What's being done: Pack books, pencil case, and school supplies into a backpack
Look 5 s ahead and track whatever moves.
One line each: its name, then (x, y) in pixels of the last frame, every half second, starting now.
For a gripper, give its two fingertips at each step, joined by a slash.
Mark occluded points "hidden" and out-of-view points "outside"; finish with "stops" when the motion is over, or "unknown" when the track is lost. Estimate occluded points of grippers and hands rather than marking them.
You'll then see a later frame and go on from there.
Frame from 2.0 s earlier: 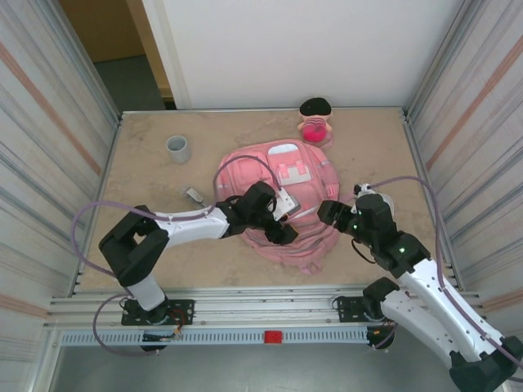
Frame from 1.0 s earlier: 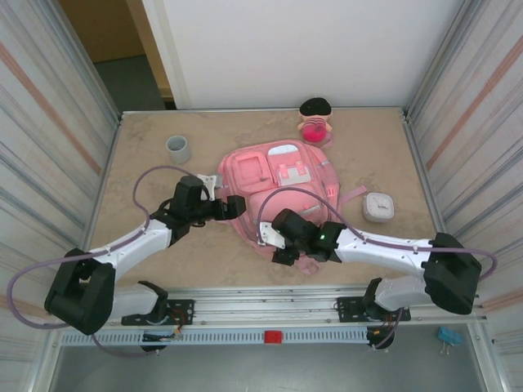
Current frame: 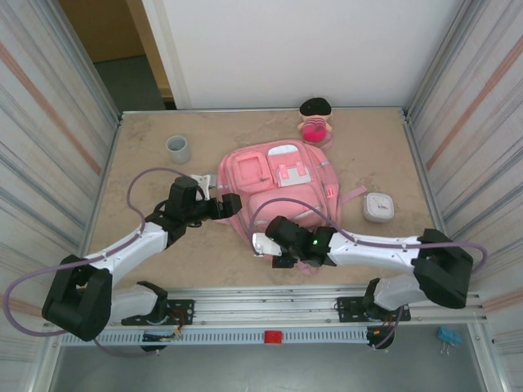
robot's left gripper: (222, 202)/(241, 199) (222, 202)/(241, 199) (222, 202)/(241, 199) (217, 200)/(235, 197) (232, 205)/(244, 202) (242, 209)/(249, 208) (243, 210)/(245, 209) (242, 214)/(244, 214) (242, 218)/(242, 218) (253, 225)/(254, 225) (258, 231)/(258, 231)
robot's right gripper: (274, 253)/(276, 228) (281, 259)/(283, 234) (277, 250)/(278, 239) (286, 243)/(286, 240) (301, 240)/(301, 238) (301, 240)/(301, 238) (302, 241)/(302, 238) (302, 239)/(302, 237) (303, 238)/(303, 236) (299, 232)/(300, 229) (290, 238)/(294, 223)

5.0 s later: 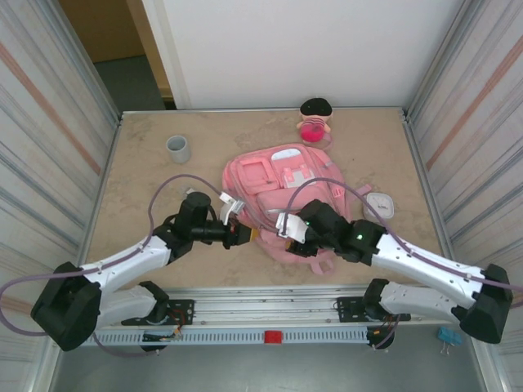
robot's left gripper: (258, 231)/(258, 232) (257, 233)/(257, 233) (257, 233)/(257, 233) (260, 232)/(261, 233) (265, 236)/(266, 237) (263, 236)/(263, 236) (260, 243)/(261, 243) (281, 251)/(281, 251) (256, 221)/(263, 242) (259, 216)/(259, 235) (263, 225)/(263, 227)
robot's right gripper: (288, 239)/(293, 222) (292, 234)/(300, 216) (291, 234)/(293, 227) (290, 229)/(291, 228) (290, 231)/(290, 230) (291, 229)/(291, 229) (289, 237)/(289, 237) (284, 236)/(284, 235) (291, 233)/(292, 232) (292, 234)/(292, 233) (297, 225)/(297, 224)

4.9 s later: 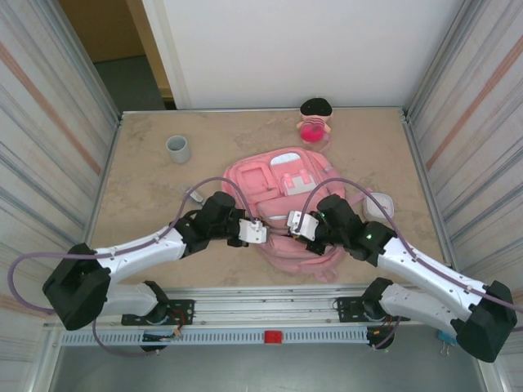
robot's left gripper: (263, 224)/(263, 226) (265, 229)/(265, 231) (273, 235)/(273, 237) (274, 237)/(275, 238) (275, 237)/(275, 238) (275, 234)/(275, 235) (273, 234)/(273, 236) (239, 217)/(252, 223) (224, 225)/(238, 224) (228, 200)/(241, 197) (221, 210)/(231, 205)
robot's right gripper: (295, 230)/(296, 229) (299, 222)/(304, 213) (304, 225)/(315, 222) (278, 238)/(289, 236) (284, 238)/(288, 237) (298, 231)/(298, 231) (312, 232)/(313, 232) (309, 242)/(310, 242) (300, 249)/(301, 249) (269, 250)/(270, 250) (259, 247)/(259, 247)

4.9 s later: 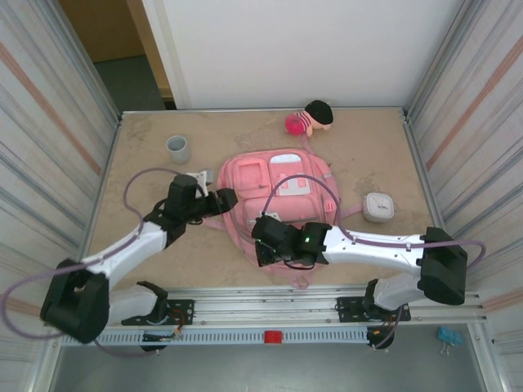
pink backpack: (279, 212) (277, 212) (272, 211) (268, 211) (267, 211) (267, 212) (267, 212) (268, 213) stops
robot's left gripper: (225, 198)/(237, 194) (227, 228)/(233, 221) (239, 227)/(240, 226) (227, 220)/(228, 219) (216, 216)/(224, 211) (245, 215)/(253, 229) (276, 230)/(277, 247) (284, 232)/(284, 246) (285, 231)/(286, 245) (286, 235)/(286, 237) (287, 236)/(288, 238)
robot's right gripper: (260, 248)/(260, 247) (257, 248)/(257, 248) (256, 249)/(257, 248) (275, 238)/(275, 238) (295, 240)/(296, 240) (292, 240)/(292, 240) (292, 241)/(292, 241) (297, 241)/(297, 241) stops

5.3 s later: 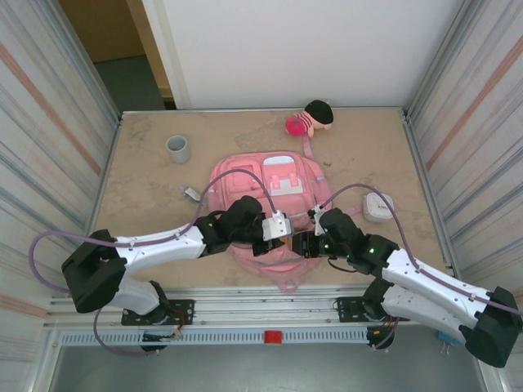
robot's left gripper: (288, 235)/(288, 237) (286, 233)/(287, 235) (276, 231)/(277, 236) (286, 227)/(289, 243) (296, 237)/(296, 239) (293, 234)/(293, 235) (286, 225)/(286, 226) (283, 234)/(283, 235) (284, 242)/(284, 242) stops
robot's right gripper: (291, 239)/(297, 239) (299, 237)/(299, 237) (309, 235)/(309, 235) (304, 242)/(304, 242) (306, 242)/(307, 242) (309, 233)/(310, 233) (306, 225)/(306, 226) (316, 218)/(316, 218) (323, 208)/(323, 208) (319, 205)/(320, 205) (324, 197)/(325, 197)

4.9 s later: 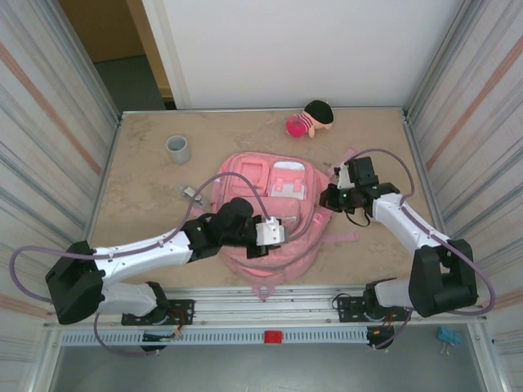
robot's left gripper: (285, 239)/(285, 239) (280, 226)/(282, 248) (266, 221)/(268, 244) (267, 222)/(268, 242) (267, 223)/(268, 243) (262, 230)/(262, 232) stops
robot's right gripper: (322, 199)/(323, 199) (329, 180)/(339, 183) (325, 199)/(335, 200) (323, 210)/(334, 210) (320, 210)/(331, 210) (311, 211)/(323, 210) (297, 214)/(308, 213) (288, 213)/(298, 210) (290, 223)/(296, 220) (288, 223)/(296, 220) (291, 219)/(295, 218)

